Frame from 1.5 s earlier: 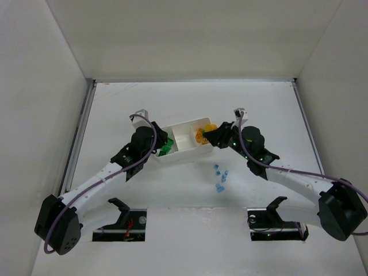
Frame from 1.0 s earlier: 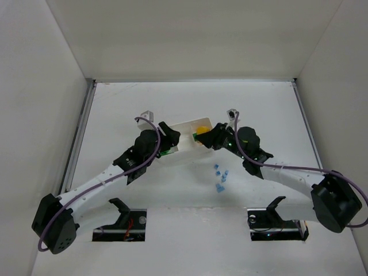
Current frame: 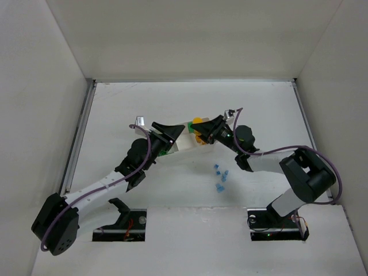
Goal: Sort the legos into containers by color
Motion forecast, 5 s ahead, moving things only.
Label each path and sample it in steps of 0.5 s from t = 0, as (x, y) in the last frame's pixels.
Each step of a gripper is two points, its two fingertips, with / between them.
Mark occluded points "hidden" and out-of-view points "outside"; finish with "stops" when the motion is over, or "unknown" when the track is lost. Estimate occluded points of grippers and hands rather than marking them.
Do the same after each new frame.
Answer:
rounded yellow lego: (198, 125) (197, 125) (196, 125) (195, 125) (192, 127) (189, 129) (183, 130) (173, 131) (186, 129) (198, 133) (200, 133)
green lego: (191, 126) (190, 126) (189, 126) (188, 125) (186, 127) (182, 130) (170, 128) (156, 124) (157, 127) (159, 130) hidden
robot's left gripper: (180, 131)/(183, 126) (183, 131)/(186, 126) (185, 130)/(188, 126) (186, 129)/(188, 126) (184, 132)/(186, 129) (179, 134)/(181, 130) (164, 131)/(166, 128) (153, 127)/(155, 124) (154, 131)/(157, 128) (156, 134)/(160, 131) (161, 142)/(167, 139)
robot's right gripper: (191, 125)/(191, 129) (190, 124)/(190, 128) (190, 124)/(189, 128) (189, 124)/(188, 128) (189, 124)/(187, 131) (190, 128)/(189, 131) (197, 125)/(196, 128) (172, 130)/(174, 132) (179, 132)/(183, 134) (203, 126)/(211, 128) (215, 131)/(218, 132)

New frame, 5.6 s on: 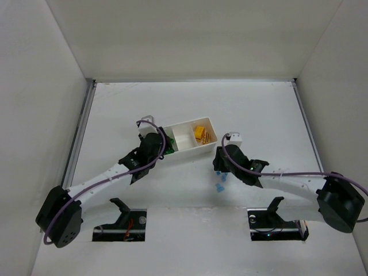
robot's left gripper: (160, 140)/(169, 138) (168, 145)/(176, 144) (171, 147)/(179, 147) (172, 148)/(180, 148) (177, 162)/(185, 163) (198, 172)/(206, 176) (215, 178)/(222, 183) (216, 181)/(222, 186) (216, 182)/(221, 185) (214, 179)/(217, 181) (196, 140)/(200, 141)
robot's right gripper: (214, 161)/(221, 161) (213, 164)/(219, 164) (213, 165)/(218, 165) (211, 163)/(214, 163) (186, 131)/(189, 131) (193, 130)/(197, 130) (212, 137)/(216, 137) (214, 137)/(218, 138) (214, 137)/(218, 138) (213, 137)/(219, 138) (219, 136)/(223, 136)

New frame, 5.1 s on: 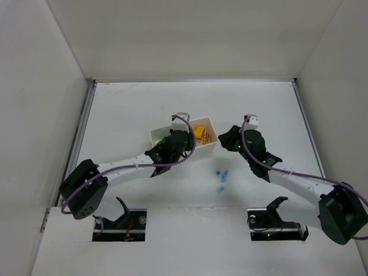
white three-compartment tray: (183, 139) (183, 139) (189, 144) (191, 147) stops
rounded yellow lego: (199, 132) (199, 132) hidden (208, 140) stops
small blue lego: (227, 172) (227, 172) hidden hidden hidden hidden hidden (197, 156) stops
robot's left gripper: (190, 135)/(194, 136) (182, 134)/(189, 135) (202, 150)/(209, 152) (201, 152)/(207, 154) (181, 145)/(188, 147) (187, 152)/(194, 154) (195, 169)/(202, 173) (211, 173)/(218, 177) (212, 169)/(219, 174) (214, 167)/(221, 171) (213, 167)/(217, 168)
robot's right gripper: (219, 136)/(223, 136) (222, 147)/(227, 147) (225, 167)/(230, 168) (226, 171)/(228, 171) (225, 166)/(227, 166) (200, 144)/(201, 144) (203, 138)/(206, 138) (230, 164)/(234, 166) (229, 169)/(234, 171) (227, 177)/(232, 179) (225, 180)/(232, 181)

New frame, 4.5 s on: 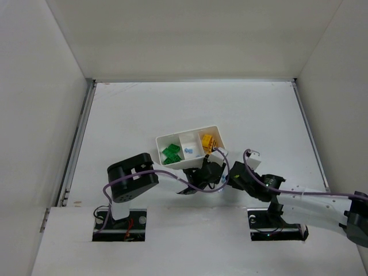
small blue lego: (223, 180) hidden hidden hidden hidden hidden hidden (190, 151) stops
robot's left gripper: (214, 167)/(221, 171) (213, 167)/(217, 168) (203, 156)/(207, 157) (187, 144)/(192, 145) (186, 144)/(193, 144) (174, 148)/(181, 148) (198, 166)/(206, 170) (220, 172)/(229, 179) (224, 171)/(232, 176) (221, 170)/(228, 175) (222, 172)/(226, 174)
robot's right gripper: (227, 177)/(232, 179) (225, 180)/(232, 181) (220, 179)/(226, 180) (221, 178)/(224, 178) (215, 173)/(218, 173) (194, 143)/(197, 143) (209, 138)/(212, 139) (225, 151)/(230, 152) (231, 153)/(236, 155) (241, 146)/(248, 150) (242, 146)/(249, 150)

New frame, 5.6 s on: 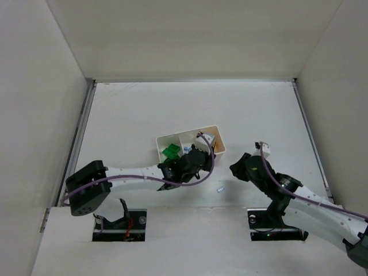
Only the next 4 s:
oblong blue lego: (221, 189) hidden hidden hidden hidden hidden hidden (195, 155) (195, 155)
robot's left gripper: (211, 153)/(215, 155) (189, 139)/(193, 139) (186, 138)/(195, 139) (181, 139)/(190, 139) (179, 138)/(188, 139) (155, 132)/(169, 130) (129, 138)/(146, 127) (129, 142)/(144, 130) (130, 148)/(146, 136)
robot's right gripper: (231, 167)/(233, 168) (216, 190)/(225, 190) (216, 191)/(225, 192) (213, 184)/(219, 184) (214, 184)/(215, 184) (212, 178)/(213, 178) (195, 139)/(197, 139) (200, 132)/(209, 132) (241, 138)/(256, 146)

